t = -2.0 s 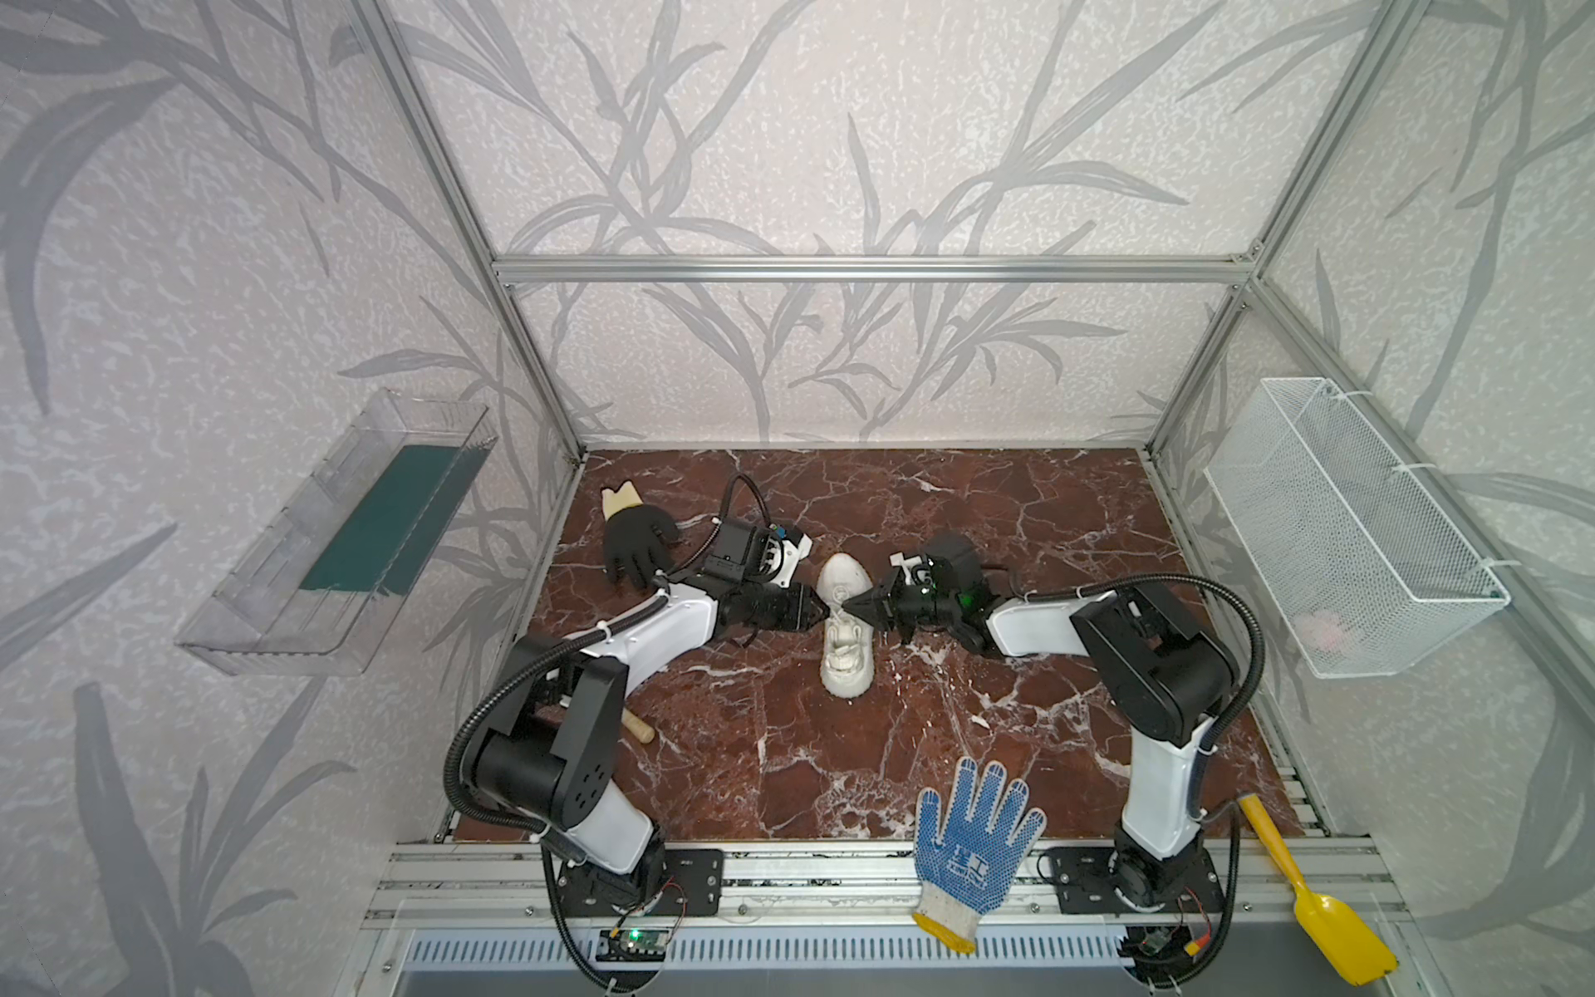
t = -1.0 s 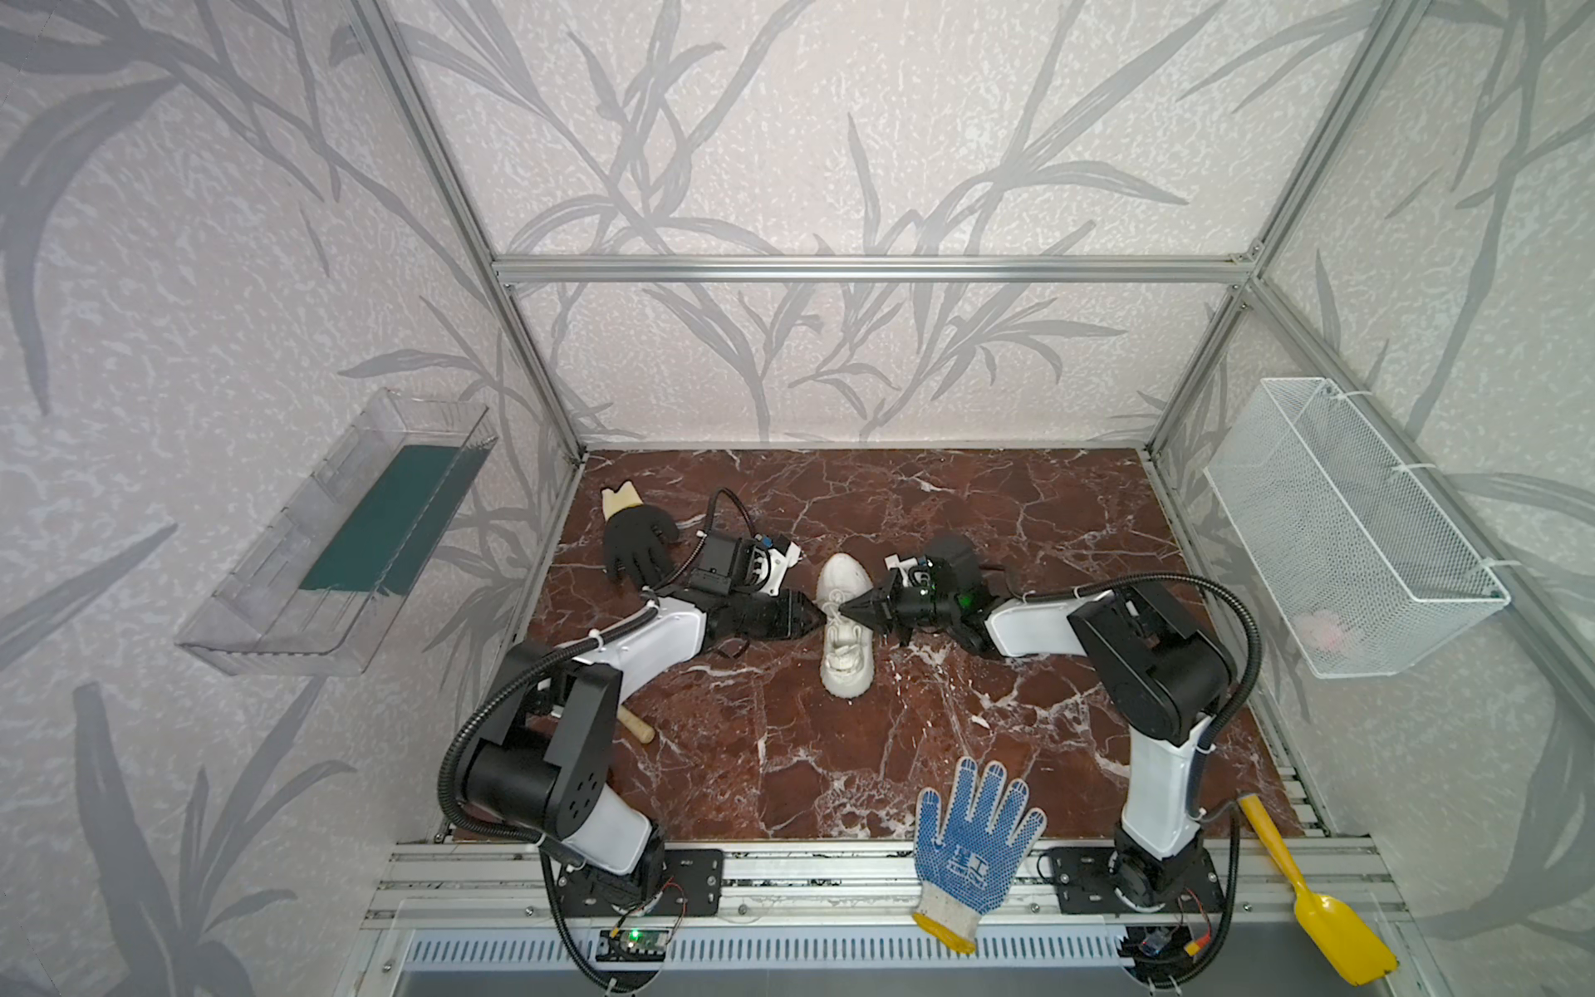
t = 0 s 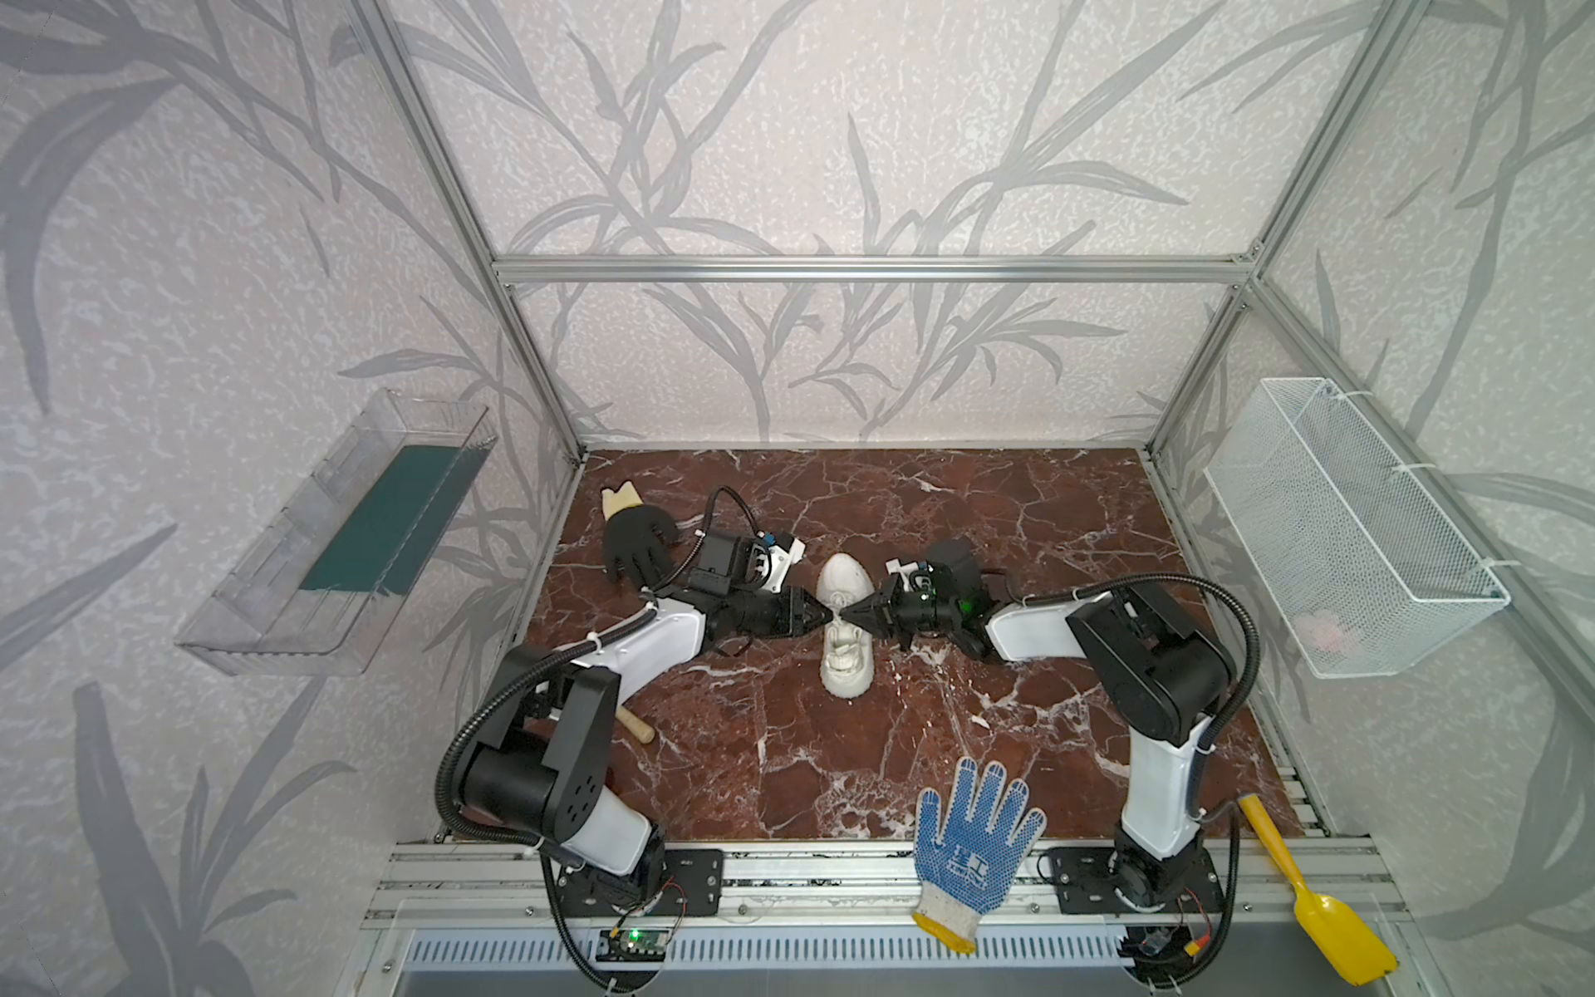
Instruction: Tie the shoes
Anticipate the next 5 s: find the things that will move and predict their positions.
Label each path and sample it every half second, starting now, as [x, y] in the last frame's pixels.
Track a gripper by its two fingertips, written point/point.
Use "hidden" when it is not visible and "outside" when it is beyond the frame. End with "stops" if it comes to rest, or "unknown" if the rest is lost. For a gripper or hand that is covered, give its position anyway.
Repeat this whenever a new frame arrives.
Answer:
white shoelace: [850, 616] [850, 616] [850, 616] [850, 616] [850, 616] [850, 616] [848, 614] [845, 611] [831, 598] stops
robot's left gripper: [821, 618]/[831, 616] [824, 620]/[833, 619] [829, 621]/[838, 620] [828, 623]/[837, 622] [829, 623]/[837, 622] [832, 624]/[838, 623] [832, 621]/[832, 621] [820, 605]/[820, 605] [817, 529]/[817, 529] [820, 513]/[820, 513] [779, 525]/[796, 522]
robot's right gripper: [840, 615]/[840, 615] [841, 615]/[841, 615] [840, 613]/[840, 614] [839, 611]/[839, 612] [839, 612]/[839, 612] [840, 613]/[840, 614] [839, 607]/[843, 618] [856, 588]/[863, 608] [857, 569]/[875, 573] [827, 560]/[845, 550] [836, 561]/[837, 561]

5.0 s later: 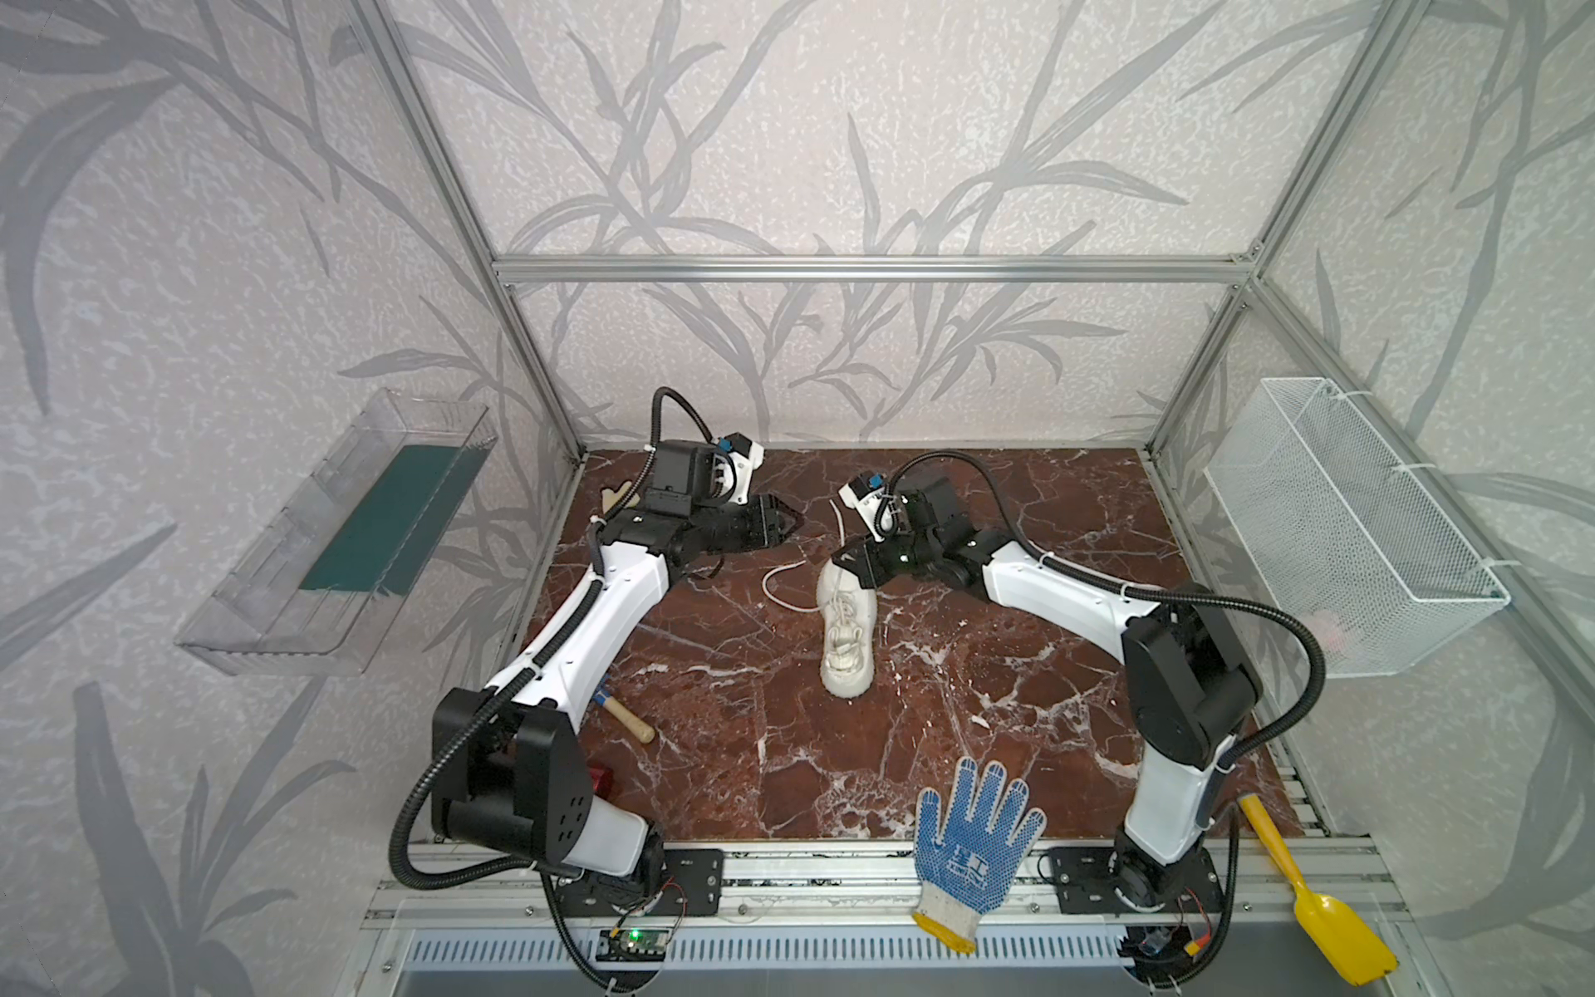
white shoelace: [827, 586] [830, 591] [832, 592] [834, 596] [839, 598] [854, 596] [861, 600] [862, 613] stops
robot's left gripper: [784, 522]/[801, 519] [741, 581]/[762, 580] [754, 574]/[772, 576] [757, 578]/[767, 579] [761, 574]/[761, 574] [726, 530]/[726, 530] [708, 549]/[708, 549] [695, 588]/[695, 588] [690, 603]/[690, 603] [680, 615]/[680, 615] [677, 614]/[677, 614]
robot's right gripper: [834, 558]/[835, 557] [846, 573]/[846, 573] [846, 574]/[847, 574] [849, 581]/[849, 581] [868, 582]/[869, 582] [935, 580]/[936, 580] [979, 582]/[979, 582] [996, 610]/[997, 610] [1007, 615]/[1008, 615] [1015, 623]/[1015, 623] [1024, 628]/[1025, 628]

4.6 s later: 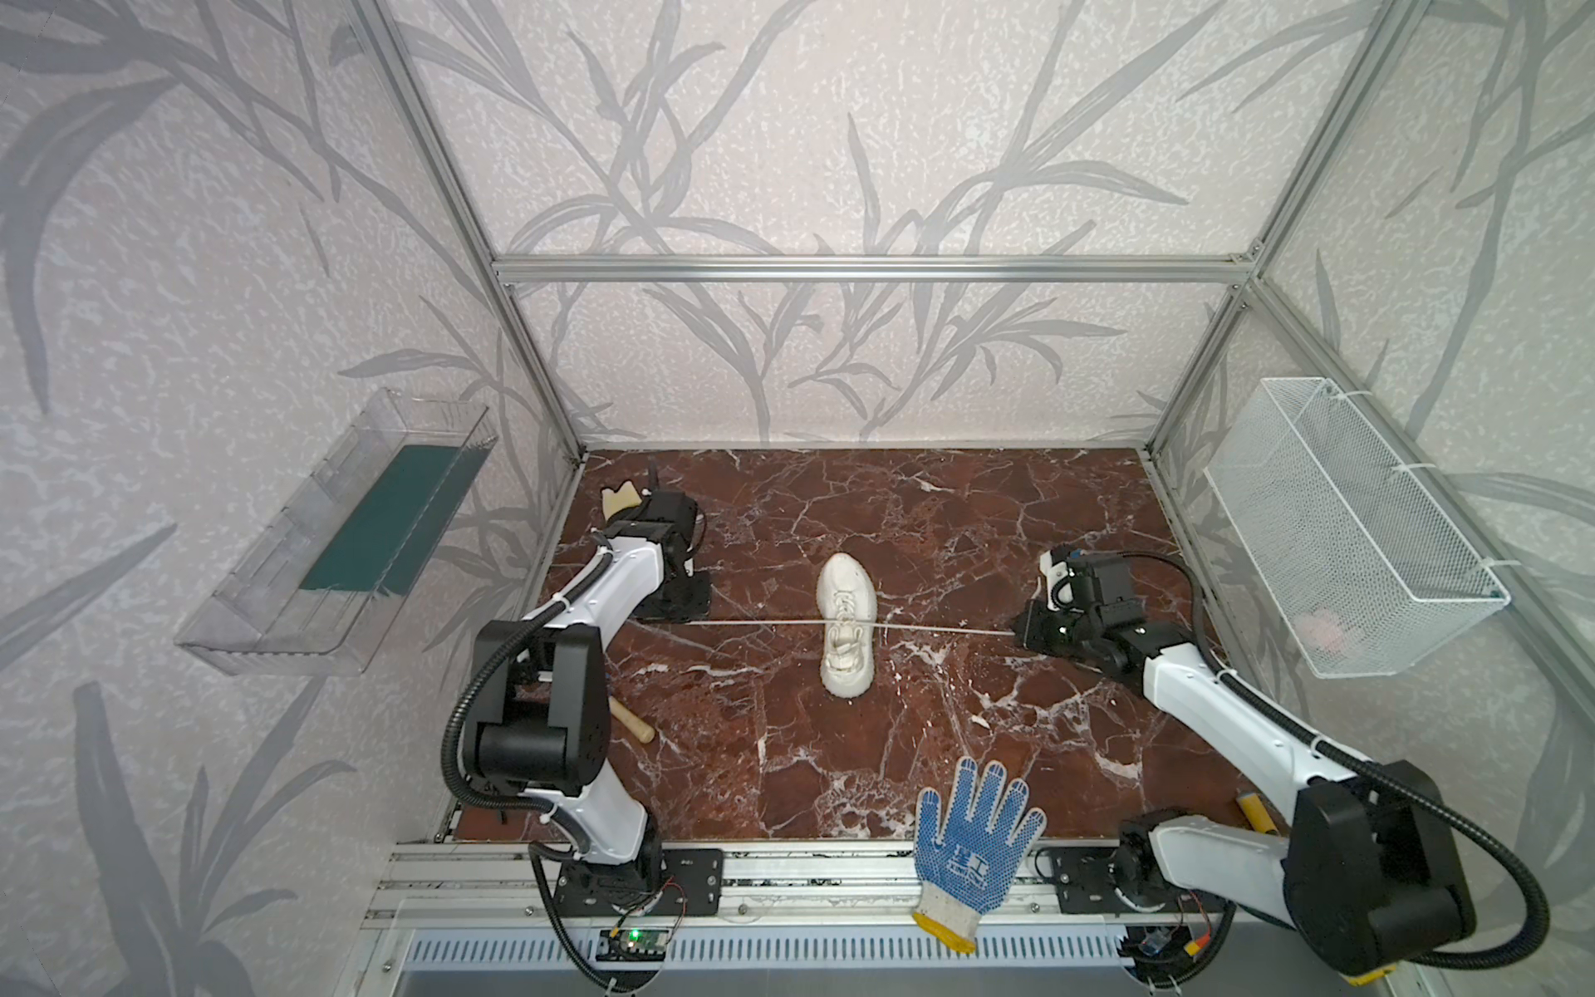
robot's left gripper: [681, 617]/[681, 617] [675, 607]/[675, 607] [674, 605]/[674, 605] [668, 604]/[668, 604] [669, 605]/[669, 605] [673, 608]/[688, 606] [668, 598]/[695, 595] [720, 597]/[748, 598] [736, 606]/[762, 610] [749, 610]/[775, 615] [775, 633]/[796, 640]
robot's right gripper: [1016, 624]/[1016, 625] [1024, 629]/[1025, 629] [1026, 640]/[1027, 640] [1026, 636]/[1027, 637] [1031, 637]/[1031, 638] [1015, 635]/[1027, 639] [1014, 630]/[1041, 640] [1014, 637]/[1044, 649] [989, 643]/[1022, 653] [959, 640]/[989, 636] [949, 647]/[977, 639]

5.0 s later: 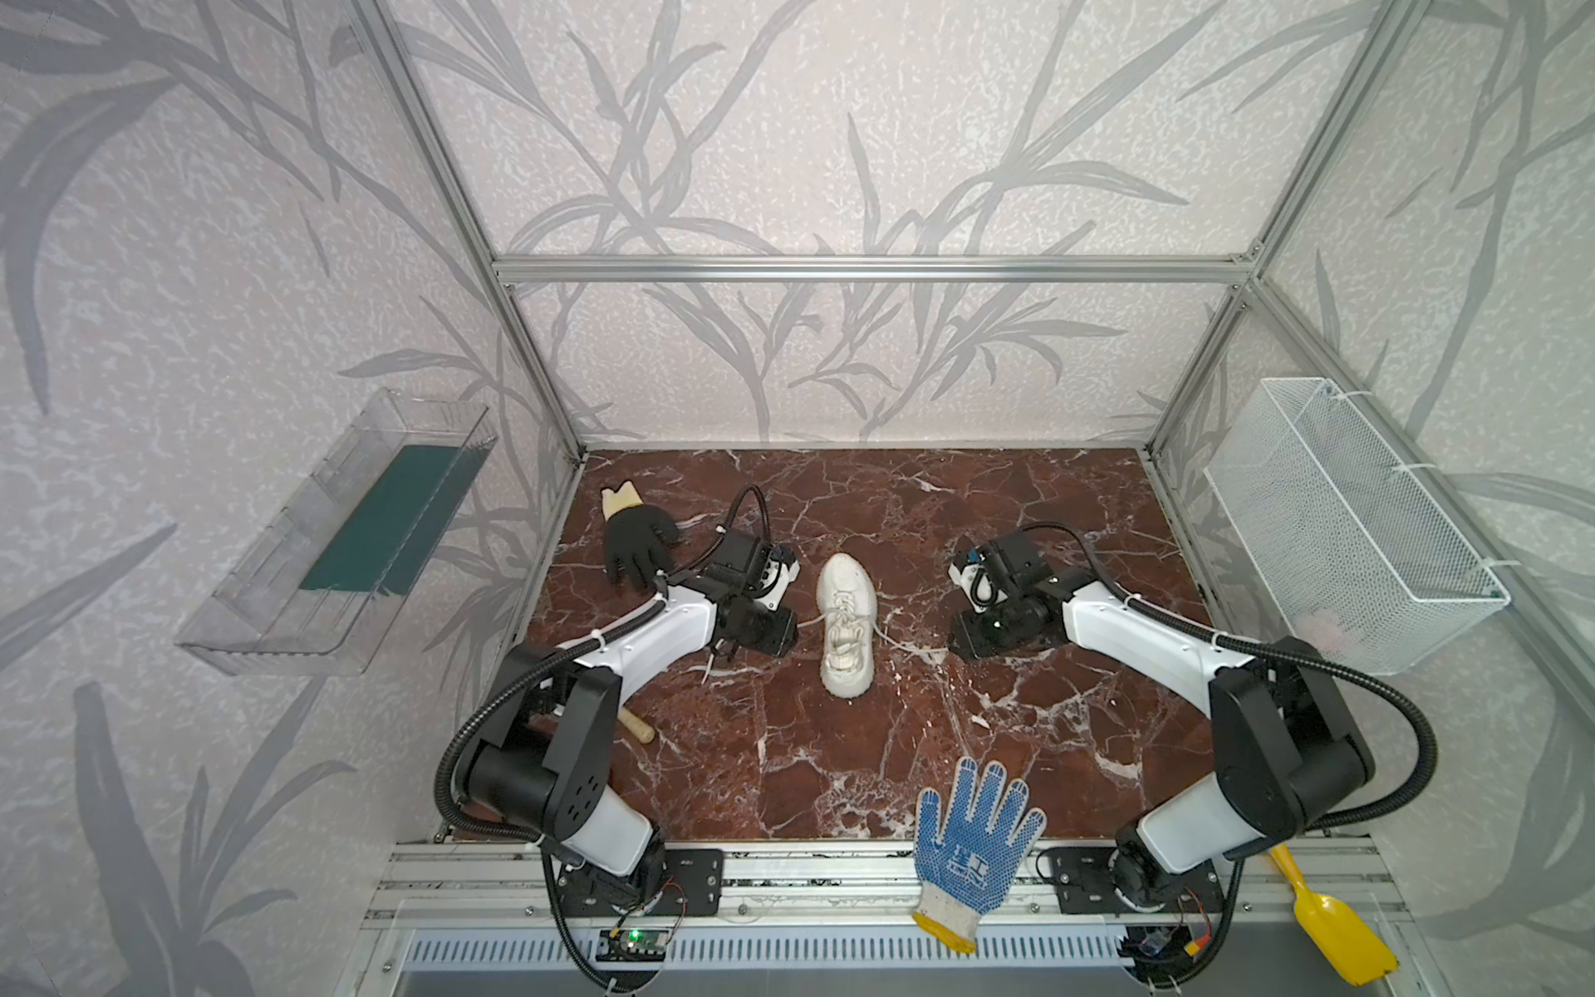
robot's right gripper: [949, 647]/[977, 639] [956, 650]/[984, 645] [925, 657]/[947, 645] [918, 664]/[938, 651] [906, 653]/[926, 641] [951, 657]/[978, 652] [968, 644]/[1002, 652] [979, 649]/[1002, 658] [976, 645]/[1006, 657] [982, 637]/[1010, 649] [983, 627]/[984, 627]

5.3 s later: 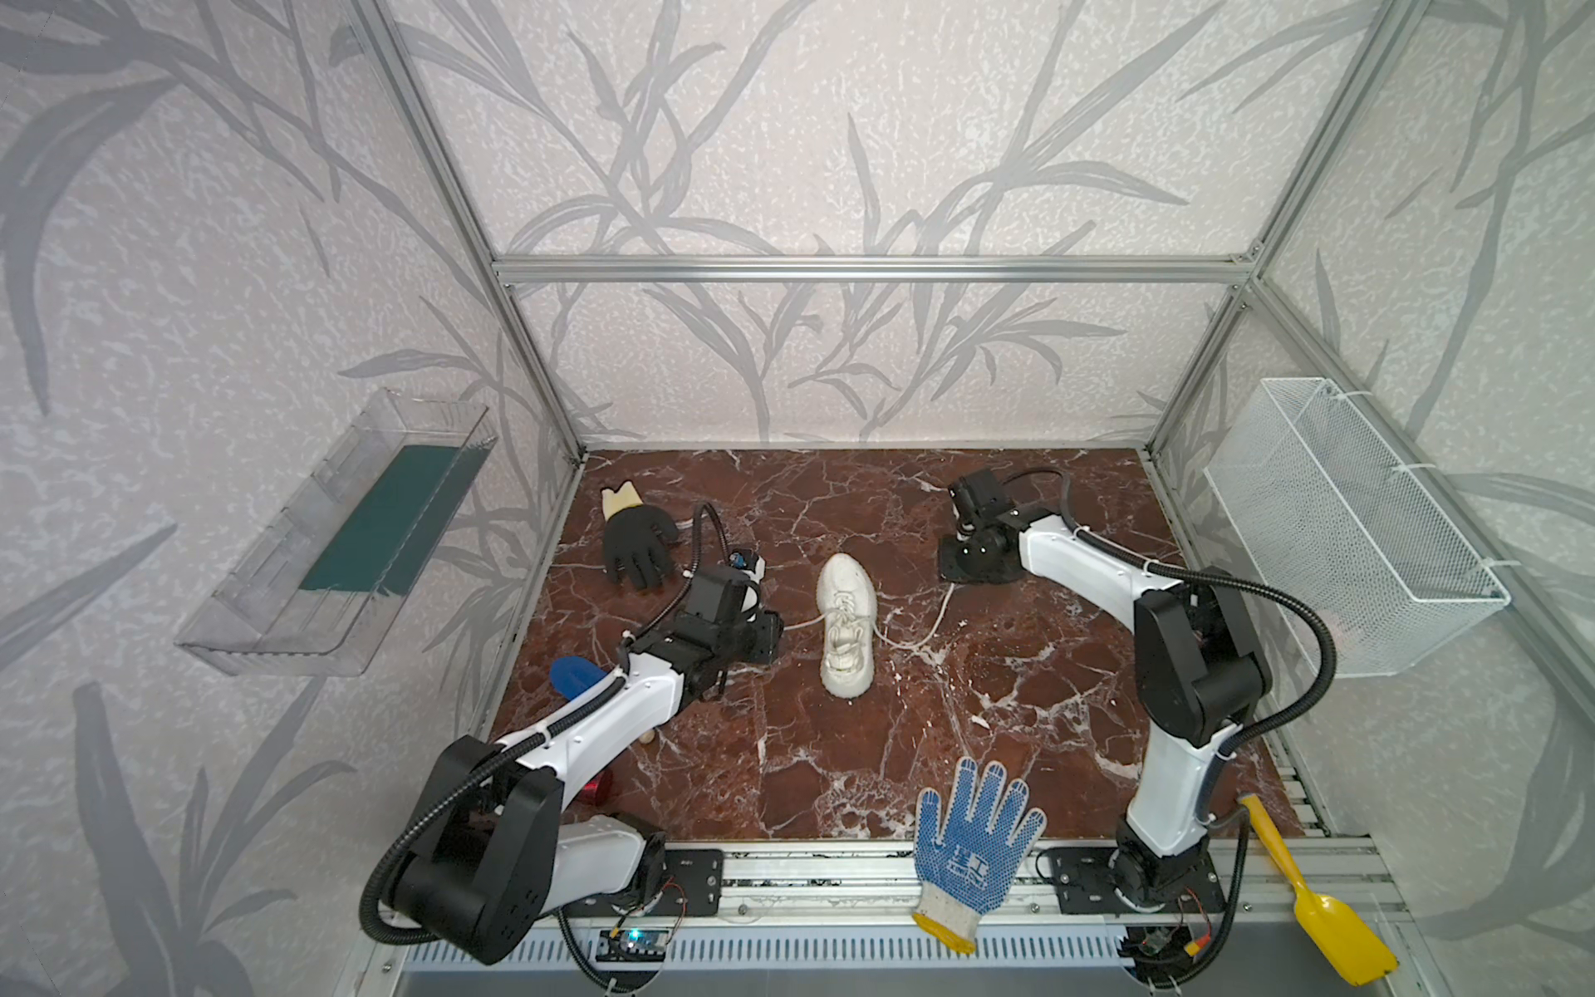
white shoelace: [845, 626] [817, 613] [807, 613] stops
robot's left gripper: [753, 622]/[781, 626] [743, 632]/[772, 634] [738, 635]/[767, 637] [735, 645]/[764, 645] [735, 644]/[765, 643] [746, 643]/[777, 644] [778, 645]/[804, 658] [785, 626]/[811, 636] [778, 616]/[795, 639] [781, 622]/[791, 643] [794, 617]/[801, 637]
robot's right gripper: [950, 571]/[951, 571] [841, 555]/[842, 555] [773, 572]/[773, 572] [755, 579]/[755, 579] [745, 580]/[754, 581] [748, 576]/[775, 577] [833, 514]/[857, 517] [915, 520]/[938, 526] [934, 528]/[956, 535] [955, 529]/[977, 536] [956, 534]/[978, 541]

